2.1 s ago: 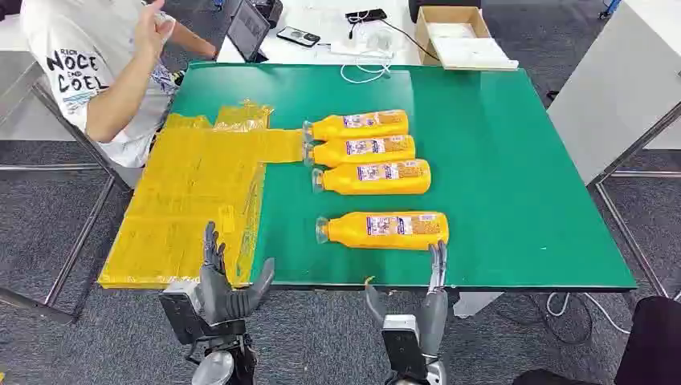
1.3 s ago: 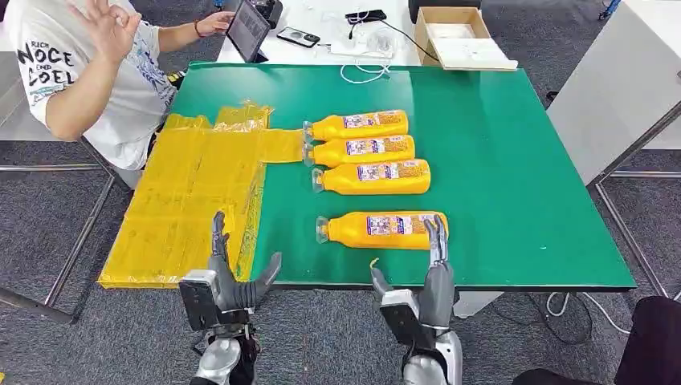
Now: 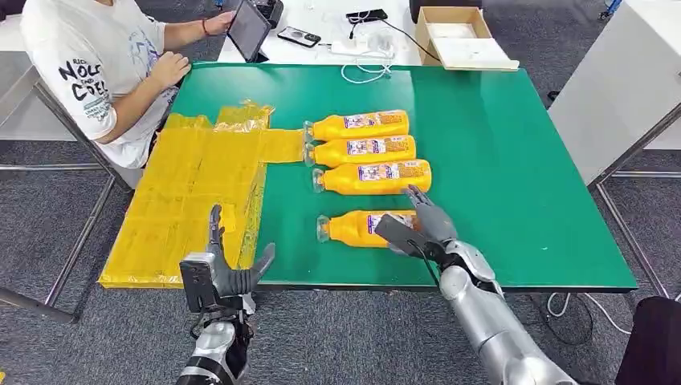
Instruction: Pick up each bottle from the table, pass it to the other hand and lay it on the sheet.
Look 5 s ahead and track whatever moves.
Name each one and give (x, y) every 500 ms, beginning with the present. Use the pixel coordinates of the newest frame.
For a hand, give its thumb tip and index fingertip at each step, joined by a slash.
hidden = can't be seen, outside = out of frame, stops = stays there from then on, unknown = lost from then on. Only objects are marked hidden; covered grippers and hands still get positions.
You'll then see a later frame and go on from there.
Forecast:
orange detergent bottle: (385, 229) (384, 227) (386, 225) (385, 222) (383, 206) (382, 187) (361, 185) (311, 210) (290, 223) (288, 229) (280, 236)
orange detergent bottle: (373, 178) (373, 178) (373, 178) (373, 178) (373, 178) (373, 178) (373, 178) (373, 178) (373, 178) (376, 186) (389, 224)
left robot hand: (271, 244)/(217, 205) (272, 245)/(219, 207) (273, 244)/(221, 207) (275, 244)/(224, 208) (281, 241)/(235, 200) (288, 237)/(248, 189) (296, 236)/(258, 186) (304, 240)/(264, 195) (309, 242)/(270, 199) (312, 244)/(275, 198) (312, 248)/(278, 192)
right robot hand: (390, 246)/(405, 188) (398, 250)/(394, 195) (414, 249)/(410, 203) (416, 248)/(418, 204) (406, 240)/(422, 195) (394, 229)/(425, 183) (370, 233)/(405, 184) (327, 256)/(351, 207) (309, 267)/(324, 217) (307, 269)/(318, 220) (303, 273)/(317, 230)
human hand on the left: (182, 54)/(190, 65) (226, 46)/(245, 53) (250, 31)/(267, 41) (249, 35)/(264, 39) (247, 38)/(261, 40) (246, 39)/(259, 42) (246, 39)/(259, 43) (246, 39)/(259, 43) (270, 77)/(283, 82) (309, 143)/(320, 153) (340, 208)/(345, 227)

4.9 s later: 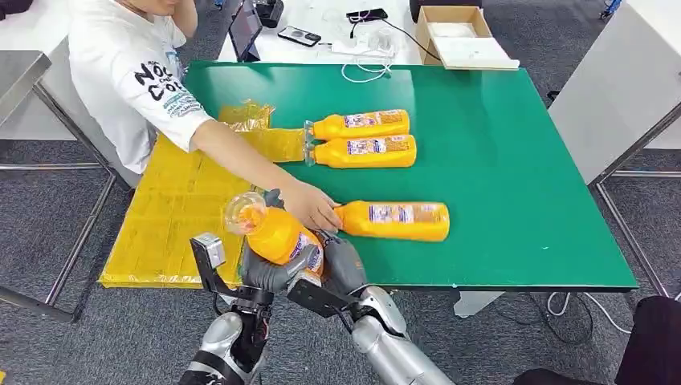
orange detergent bottle: (280, 236) (279, 237) (278, 237) (245, 209) (191, 163) (189, 198) (197, 222) (200, 223) stops
orange detergent bottle: (386, 220) (400, 238) stops
left robot hand: (313, 248)/(276, 190) (310, 247)/(287, 199) (307, 244)/(287, 207) (274, 213)/(240, 187) (219, 162)/(162, 147) (211, 215)/(205, 172) (216, 236)/(213, 196) (231, 234)/(224, 190) (239, 229)/(225, 183) (222, 211)/(183, 171) (205, 192)/(140, 159)
right robot hand: (303, 273)/(317, 230) (302, 273)/(316, 229) (300, 272)/(308, 221) (305, 263)/(312, 202) (315, 249)/(322, 175) (325, 233)/(380, 157) (314, 228)/(373, 160) (314, 231)/(370, 164) (319, 233)/(369, 168) (344, 235)/(378, 176) (369, 237)/(387, 184)
human hand on the left: (338, 205)/(343, 224) (345, 221)/(353, 238) (265, 88)/(280, 95) (238, 38)/(253, 40) (246, 44)/(257, 46) stops
human hand with controller: outside outside outside outside (599, 364)/(565, 352) (575, 356)/(544, 342) (567, 359)/(535, 349) (596, 362)/(559, 348) (622, 365)/(583, 349) (639, 369)/(608, 363) (656, 373)/(633, 376)

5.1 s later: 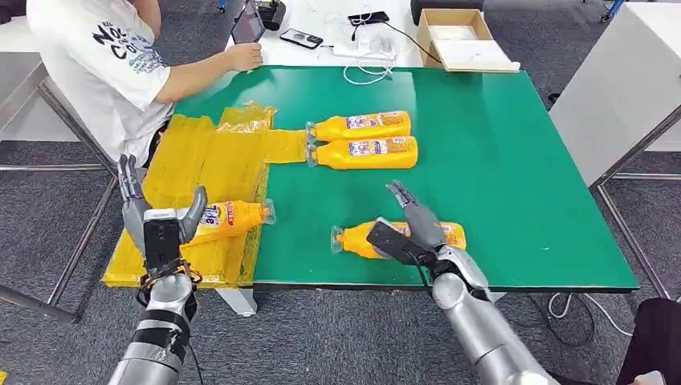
orange detergent bottle: (203, 223) (203, 223) (203, 223) (203, 223) (204, 214) (199, 128) (203, 110) (205, 109) stops
orange detergent bottle: (400, 240) (399, 236) (400, 233) (399, 229) (378, 217) (373, 216) (371, 218) (352, 218) (329, 216) (306, 214) (290, 215)
left robot hand: (201, 188)/(132, 156) (216, 194)/(149, 156) (231, 195)/(168, 153) (243, 196)/(183, 153) (244, 198)/(186, 155) (248, 200)/(192, 157) (250, 202)/(193, 158) (263, 209)/(212, 165) (279, 217)/(235, 173) (296, 226)/(258, 181) (308, 233)/(277, 183)
right robot hand: (375, 237)/(388, 185) (414, 256)/(416, 197) (438, 272)/(431, 216) (438, 268)/(436, 211) (410, 253)/(411, 210) (406, 255)/(408, 212) (404, 257)/(406, 214) (384, 260)/(392, 214) (360, 264)/(374, 213) (336, 267)/(357, 212) (321, 270)/(341, 211)
human hand on the left: (249, 44)/(262, 46) (246, 44)/(259, 47) (243, 46)/(256, 49) (203, 173)/(199, 191) (178, 199)/(170, 227) (179, 114)/(199, 123) (182, 93)/(208, 99) (184, 88)/(209, 94) (186, 82)/(209, 90) (187, 76)/(209, 85) (236, 100)/(252, 113)
human hand with controller: (660, 374)/(638, 379) (653, 374)/(632, 380) outside outside (641, 367)/(621, 371) (644, 370)/(623, 375) outside outside outside outside outside

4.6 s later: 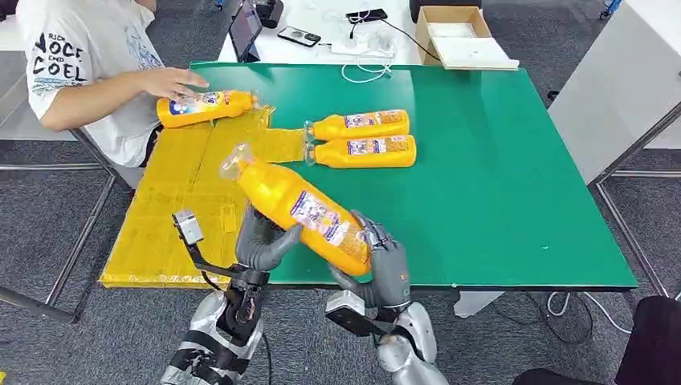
orange detergent bottle: (301, 214) (287, 215) (273, 216) (269, 219) (267, 220) (247, 199) (228, 178) (211, 166) (208, 188) (205, 209) (200, 223)
orange detergent bottle: (362, 151) (362, 151) (362, 151) (368, 192) (369, 222) (369, 227) (369, 232) stops
orange detergent bottle: (359, 127) (359, 127) (359, 127) (359, 127) (359, 127) (362, 142) (365, 158) (367, 170) stops
left robot hand: (299, 228)/(263, 183) (310, 234)/(281, 183) (320, 240)/(299, 184) (315, 237)/(295, 196) (313, 235)/(295, 197) (293, 213)/(261, 183) (273, 192)/(227, 169) (252, 179)/(200, 160) (232, 203)/(201, 175) (211, 227)/(201, 190) (201, 239)/(198, 200)
right robot hand: (331, 268)/(353, 212) (319, 270)/(338, 211) (306, 272)/(322, 211) (303, 273)/(317, 214) (300, 273)/(313, 213) (303, 269)/(312, 209) (305, 264)/(312, 206) (312, 259)/(317, 200) (335, 248)/(342, 187) (358, 238)/(367, 173) (367, 234)/(376, 168)
human hand on the left: (187, 74)/(209, 84) (248, 106)/(262, 120) (309, 137)/(316, 155) (319, 173)/(321, 192) (311, 208)/(315, 225) (316, 190)/(320, 206) (321, 172)/(325, 187) (310, 149)/(314, 162) (235, 104)/(241, 114) (159, 60)/(168, 67) (134, 50)/(141, 54)
human hand with controller: outside outside outside outside outside outside outside (579, 370)/(547, 359) (575, 369)/(543, 358) (571, 367)/(539, 356) (567, 358)/(535, 353)

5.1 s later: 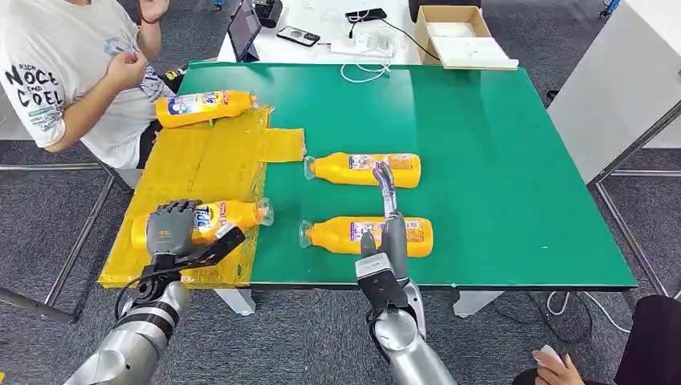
orange detergent bottle: (199, 224) (201, 221) (210, 218) (214, 216) (215, 216) (215, 216) (215, 216) (211, 187) (206, 143) (205, 129) (205, 129)
orange detergent bottle: (369, 236) (369, 236) (369, 236) (369, 236) (369, 236) (369, 236) (367, 232) (363, 231) (357, 233) (354, 233) (352, 231)
left robot hand: (200, 240)/(197, 201) (202, 239)/(199, 199) (217, 228)/(204, 189) (221, 220)/(208, 184) (210, 194)/(178, 168) (182, 181)/(114, 154) (185, 181)/(110, 149) (200, 183)/(127, 146) (219, 184)/(151, 145) (234, 187)/(170, 146) (235, 187)/(172, 147)
right robot hand: (367, 234)/(376, 168) (365, 233)/(374, 169) (362, 235)/(369, 172) (361, 234)/(368, 174) (355, 237)/(363, 180) (362, 234)/(377, 184) (377, 234)/(394, 186) (390, 247)/(400, 194) (394, 260)/(394, 207) (396, 261)/(393, 214) (390, 261)/(395, 215)
human hand on the left: (135, 52)/(142, 56) (142, 54)/(149, 60) (150, 56)/(156, 60) (153, 59)/(159, 62) (152, 60)/(158, 64) (152, 61)/(158, 67) (174, 130)/(170, 143) (186, 165)/(176, 183) (179, 130)/(180, 145) (170, 104)/(183, 120) (167, 98)/(180, 113)
human hand on the right: (152, 2)/(166, 1) outside outside outside outside (189, 26)/(202, 17) (206, 43)/(217, 35) (218, 56)/(228, 49) outside outside outside
human hand with controller: (566, 355)/(534, 352) (575, 357)/(540, 353) (584, 357)/(547, 352) (601, 355)/(562, 349) (638, 368)/(602, 369) (653, 375)/(619, 377) (651, 376)/(619, 376) (652, 375)/(617, 374) (653, 374)/(622, 374) (649, 373)/(626, 375) (648, 378)/(624, 378)

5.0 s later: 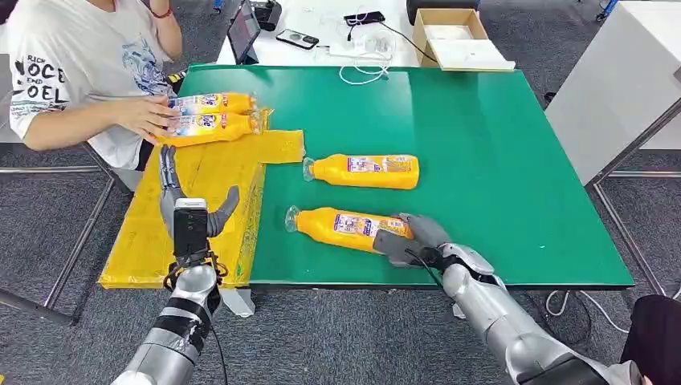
orange detergent bottle: (352, 231) (354, 174) (396, 150) (399, 152) (344, 193) (311, 209) (294, 208) (291, 205) (289, 205) (288, 205) (281, 215)
orange detergent bottle: (365, 170) (365, 170) (365, 170) (365, 177) (366, 196) (368, 219) (370, 239) stops
left robot hand: (235, 187)/(172, 147) (240, 195)/(180, 155) (238, 199)/(178, 163) (252, 208)/(197, 172) (289, 223)/(246, 184) (308, 229)/(277, 181) (315, 228)/(292, 172) (318, 227)/(297, 172) (318, 227)/(297, 171) (318, 227)/(297, 170) (310, 232)/(290, 178)
right robot hand: (390, 261)/(395, 215) (382, 224)/(405, 178) (407, 210)/(445, 167) (406, 215)/(447, 171) (366, 246)/(395, 198) (340, 259)/(363, 208) (326, 259)/(347, 207) (324, 256)/(343, 203) (322, 256)/(342, 204) (322, 256)/(342, 204) (314, 265)/(328, 217)
human hand on the left: (167, 98)/(180, 113) (170, 100)/(180, 115) (208, 103)/(222, 118) (245, 122)/(259, 138) (279, 168)/(288, 184) (294, 201)/(302, 217) (269, 185)/(279, 199) (152, 45)/(168, 50) (134, 56)/(154, 57) outside outside
human hand on the right: outside outside outside (156, 4)/(168, 7) (177, 9)/(196, 21) (184, 9)/(206, 25) (182, 7)/(204, 23) outside outside outside outside

